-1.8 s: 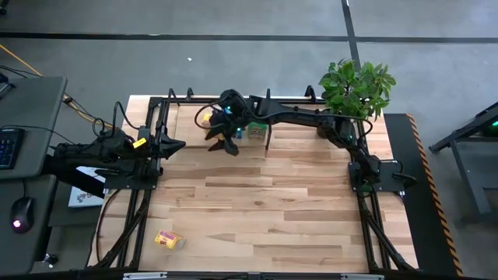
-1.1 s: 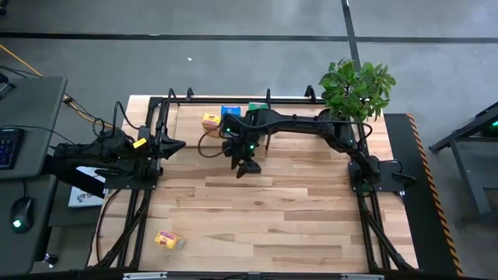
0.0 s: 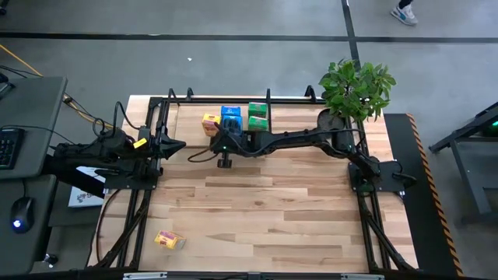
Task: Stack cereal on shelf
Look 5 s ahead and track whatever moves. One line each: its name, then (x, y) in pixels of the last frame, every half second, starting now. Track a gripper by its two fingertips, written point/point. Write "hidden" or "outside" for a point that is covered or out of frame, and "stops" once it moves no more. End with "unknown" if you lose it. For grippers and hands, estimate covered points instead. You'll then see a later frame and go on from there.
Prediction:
robot's left gripper: (186, 144)/(186, 144) (186, 144)/(186, 144) (186, 144)/(186, 144) (186, 144)/(186, 144) (186, 144)/(186, 144) (202, 155)/(197, 170) (195, 200)/(186, 216) (178, 231)/(172, 250) (172, 231)/(167, 251) (173, 232)/(169, 252) (176, 227)/(171, 244)
robot's right gripper: (216, 141)/(216, 141) (217, 131)/(217, 131) (218, 124)/(218, 124) (213, 136)/(213, 136) (252, 168)/(252, 168) (263, 165)/(263, 165) stops

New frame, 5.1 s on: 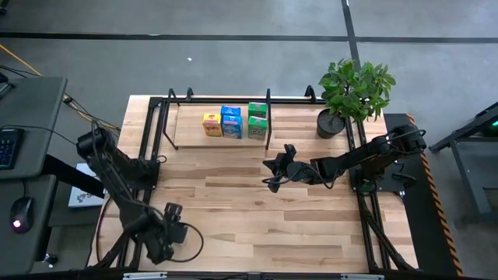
robot's left gripper: (177, 228)/(172, 241) (204, 188)/(201, 195) (210, 136)/(210, 143) (212, 134)/(211, 140) (210, 129)/(210, 135) (213, 127)/(212, 135) (210, 122)/(209, 132) (210, 118)/(209, 128) stops

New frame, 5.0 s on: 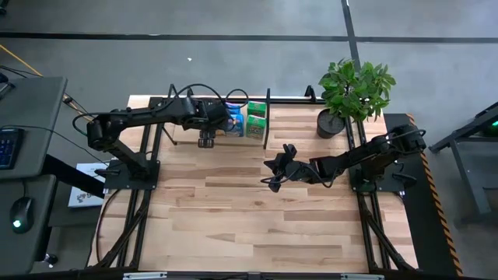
robot's left gripper: (213, 119)/(212, 129) (208, 118)/(207, 128) (207, 117)/(206, 127) (207, 114)/(206, 129) (206, 106)/(206, 123) (209, 123)/(210, 140) (200, 121)/(203, 137) stops
robot's right gripper: (264, 163)/(264, 163) (264, 163)/(264, 163) (264, 163)/(264, 163) (264, 163)/(264, 163) (264, 163)/(264, 163) (249, 145)/(249, 145) (247, 122)/(247, 122) (243, 121)/(243, 121) stops

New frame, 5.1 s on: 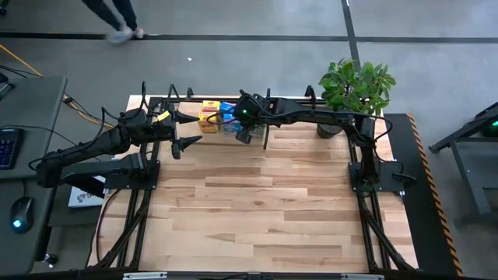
robot's left gripper: (200, 119)/(202, 136) (200, 119)/(202, 136) (200, 119)/(202, 136) (200, 119)/(202, 136) (200, 119)/(202, 136) (200, 120)/(202, 136) (194, 124)/(194, 140) (193, 138)/(193, 143) (194, 146)/(194, 146) (195, 150)/(195, 150) (195, 150)/(195, 150)
robot's right gripper: (241, 120)/(241, 120) (238, 120)/(238, 120) (242, 121)/(242, 121) (238, 120)/(238, 120) (239, 121)/(239, 121) (253, 141)/(253, 141) (273, 156)/(273, 156) (286, 157)/(286, 157) (286, 158)/(286, 158) (287, 164)/(287, 164) (295, 162)/(295, 162)

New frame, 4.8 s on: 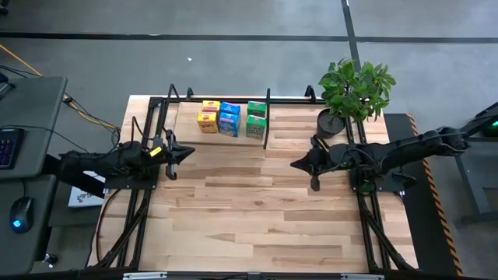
robot's right gripper: (290, 165)/(290, 165) (307, 154)/(307, 154) (312, 155)/(312, 155) (313, 147)/(313, 147) stops

